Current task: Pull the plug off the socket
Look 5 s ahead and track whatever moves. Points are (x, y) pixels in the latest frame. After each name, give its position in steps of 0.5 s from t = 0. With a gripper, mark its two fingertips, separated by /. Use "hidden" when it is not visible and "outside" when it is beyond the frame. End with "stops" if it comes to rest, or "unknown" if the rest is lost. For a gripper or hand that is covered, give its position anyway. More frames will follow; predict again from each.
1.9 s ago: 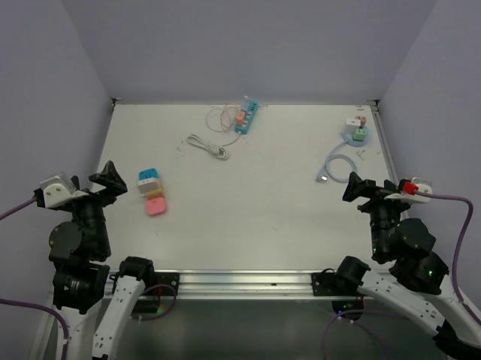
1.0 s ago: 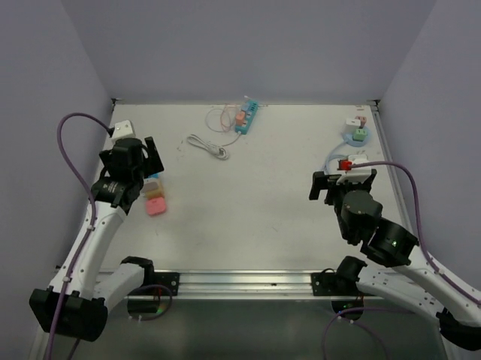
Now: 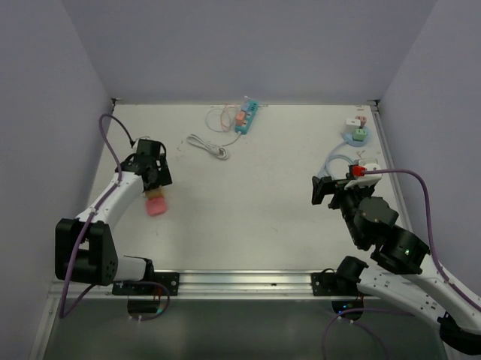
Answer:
tan cube socket: (153, 191) (174, 186) (200, 185) (214, 188) (225, 191) (232, 194) (234, 196) (236, 195) (239, 194) (245, 191) (251, 191)
pink square plug adapter: (156, 206) (176, 200) (199, 199) (212, 202) (222, 206) (228, 210) (230, 211) (231, 211) (237, 211) (243, 208) (252, 208)
blue square plug adapter: hidden hidden hidden (221, 173) (226, 175) (232, 178) (234, 179) (237, 179) (240, 178) (244, 176) (250, 176)
robot's left gripper: (137, 189)/(162, 182) (158, 184)/(177, 181) (187, 179)/(206, 179) (202, 182)/(221, 184) (209, 187)/(227, 187) (215, 189)/(232, 189) (218, 189)/(234, 189) (218, 190)/(234, 189) (217, 192)/(233, 190) (207, 181)/(223, 179) (173, 177)/(190, 171)
robot's right gripper: (313, 176)/(344, 172) (313, 176)/(344, 172) (306, 178)/(337, 172) (267, 184)/(294, 180) (248, 180)/(269, 182) (240, 182)/(257, 188) (234, 183)/(249, 191) (234, 185)/(243, 191) (236, 185)/(246, 190) (243, 183)/(253, 186) (250, 183)/(262, 184)

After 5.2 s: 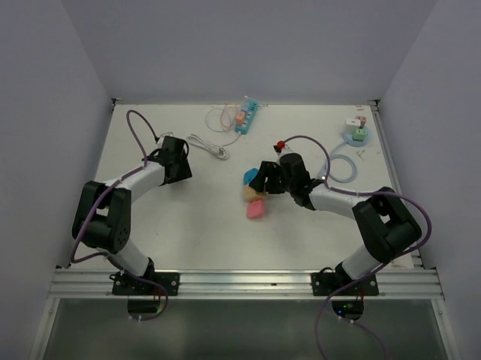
tan cube socket: (254, 192) (251, 195) (245, 201) (241, 206) (242, 207) (241, 205) (236, 202) (231, 199) (232, 202) (238, 210) (238, 209)
pink square plug adapter: (256, 209) (255, 212) (253, 217) (252, 220) (253, 221) (252, 220) (246, 216) (241, 213) (242, 215) (250, 221) (250, 220)
blue square plug adapter: (252, 177) (247, 180) (236, 187) (231, 191) (232, 193) (232, 192) (227, 189) (214, 172) (204, 158) hidden (173, 173)
robot's left gripper: (167, 180)/(184, 175) (162, 187)/(184, 179) (168, 180)/(190, 170) (209, 189)/(226, 180) (221, 195)/(238, 185) (227, 193)/(239, 187) (219, 188)/(231, 181) (209, 175)/(223, 169) (185, 150)/(200, 142) (173, 153)/(189, 146) (161, 174)/(177, 171)
robot's right gripper: (252, 184)/(263, 184) (249, 187)/(260, 185) (235, 198)/(247, 192) (234, 202)/(245, 193) (236, 202)/(246, 193) (236, 201)/(246, 192) (230, 198)/(240, 188) (223, 188)/(233, 178) (228, 204)/(237, 194) (229, 205)/(239, 195) (231, 202)/(242, 193)

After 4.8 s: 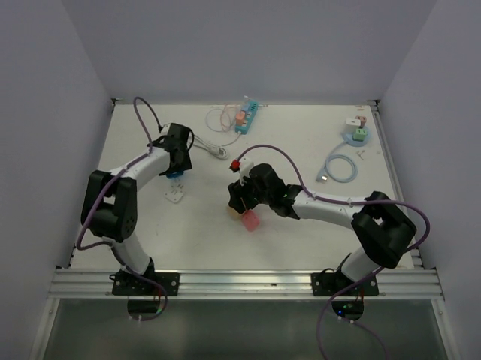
tan cube socket: (238, 209) (239, 208) (235, 206) (233, 199) (240, 198) (247, 197) (252, 196) (252, 196) (249, 195) (236, 189) (229, 176)
pink square plug adapter: (250, 220) (250, 220) (247, 215) (245, 207) (247, 211) (250, 213) (253, 211) (254, 211) (253, 209) (247, 201) (242, 185)
robot's left gripper: (165, 172)/(182, 168) (160, 176)/(180, 173) (163, 172)/(188, 166) (178, 184)/(201, 182) (194, 188)/(217, 190) (212, 190)/(233, 198) (244, 175)/(260, 195) (248, 183)/(259, 202) (250, 186)/(257, 199) (227, 181)/(241, 189) (220, 173)/(235, 177)
robot's right gripper: (231, 203)/(241, 194) (232, 202)/(243, 193) (226, 198)/(237, 190) (225, 190)/(235, 185) (230, 190)/(245, 187) (235, 170)/(253, 165) (279, 176)/(304, 175) (303, 175)/(329, 179) (296, 180)/(321, 182) (262, 190)/(281, 188) (239, 184)/(252, 183)

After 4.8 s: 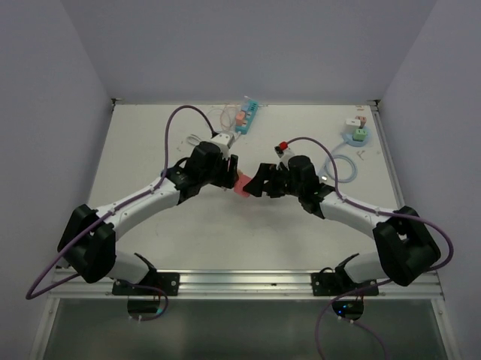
tan cube socket: (230, 176) (227, 175) (225, 174) hidden hidden hidden (150, 176) (137, 175) (134, 174) (134, 174) hidden
pink square plug adapter: (243, 185) (240, 183) (241, 184) (240, 190) (220, 197) (199, 190) stops
robot's left gripper: (222, 172)/(237, 177) (216, 172)/(231, 175) (210, 171)/(226, 174) (175, 165)/(192, 163) (164, 163)/(182, 160) (164, 166)/(182, 164) (146, 173)/(162, 168) (128, 174)/(142, 167) (123, 175)/(142, 166) (122, 164)/(146, 152) (146, 168)/(171, 163)
robot's right gripper: (244, 188)/(259, 187) (240, 185)/(246, 184) (242, 184)/(244, 184) (247, 192)/(249, 191) (218, 196)/(220, 196) (202, 189)/(215, 189) (239, 184)/(257, 181) (255, 196)/(275, 194) (258, 195)/(278, 193) (259, 181)/(279, 179) (302, 158)/(322, 163)

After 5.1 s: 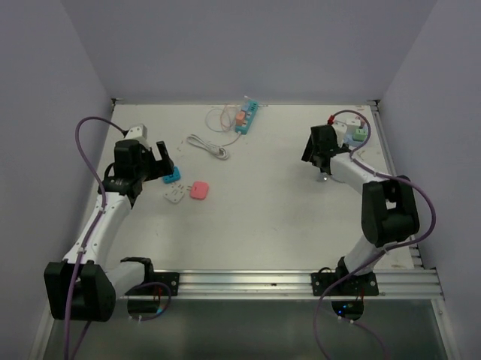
round light blue socket with cord: (356, 137) (356, 137) (344, 145) (274, 177) (260, 184) (257, 186) (257, 186) (257, 187) (253, 194) (256, 193) (259, 193)
white charger block: (352, 125) (352, 125) (338, 133) (264, 170) (252, 181) (250, 184) (250, 184) hidden hidden hidden hidden
green plug: (360, 134) (360, 134) (346, 144) (277, 176) (265, 183) (262, 184) (262, 185) (262, 186) (257, 193) (258, 193) (261, 193)
small pinkish-brown plug: (361, 121) (361, 121) (350, 132) (269, 161) (253, 171) hidden hidden hidden hidden hidden hidden
robot's left gripper: (147, 169)/(172, 163) (148, 169)/(173, 164) (148, 169)/(173, 164) (150, 167)/(175, 162) (177, 167)/(200, 169) (228, 169)/(250, 181) (242, 175)/(256, 186) (244, 185)/(251, 191) (239, 194)/(245, 200) (241, 192)/(247, 198) (245, 191)/(250, 197)
robot's right gripper: (311, 158)/(330, 164) (321, 163)/(332, 167) (303, 168)/(303, 168) (264, 226)/(265, 225) (270, 220)/(284, 214) (281, 179)/(292, 182) (279, 178)/(289, 181) (277, 181)/(288, 184) (269, 185)/(282, 188) (261, 184)/(272, 188) (261, 185)/(265, 186)

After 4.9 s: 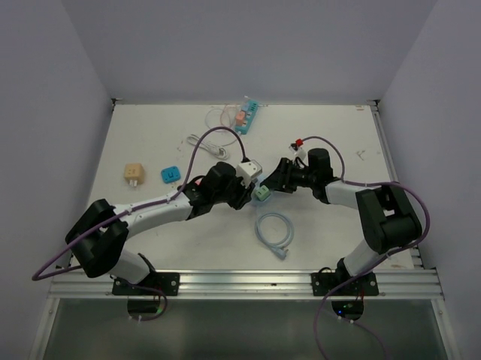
round light blue socket with cord: (259, 193) (259, 192) (265, 191) (269, 190) (270, 191) (270, 191) (268, 192) (260, 198) (256, 201) (255, 202) (249, 199)
white charger block: hidden hidden hidden (231, 178) (217, 181) (218, 186) (218, 187) hidden hidden hidden hidden
green plug: (262, 193) (259, 194) (263, 194) (267, 194) (268, 195) (268, 196) (266, 197) (259, 203) (255, 207) (254, 208) (250, 206)
small pinkish-brown plug: hidden hidden hidden (259, 180) (259, 181) (259, 182) (257, 183) (250, 189) hidden hidden hidden
robot's left gripper: (244, 191)/(250, 198) (240, 193)/(246, 199) (236, 193)/(242, 199) (230, 173)/(238, 178) (214, 188)/(221, 189) (218, 185)/(224, 184) (203, 179)/(223, 176) (228, 178)/(247, 188) (235, 184)/(250, 195) (242, 192)/(246, 196) (234, 191)/(239, 195)
robot's right gripper: (261, 185)/(266, 187) (260, 185)/(264, 186) (259, 184)/(263, 185) (272, 183)/(277, 184) (272, 185)/(277, 186) (272, 185)/(277, 186) (272, 185)/(276, 186) (262, 192)/(266, 192) (257, 195)/(261, 194) (256, 195)/(260, 194) (251, 193)/(255, 191)

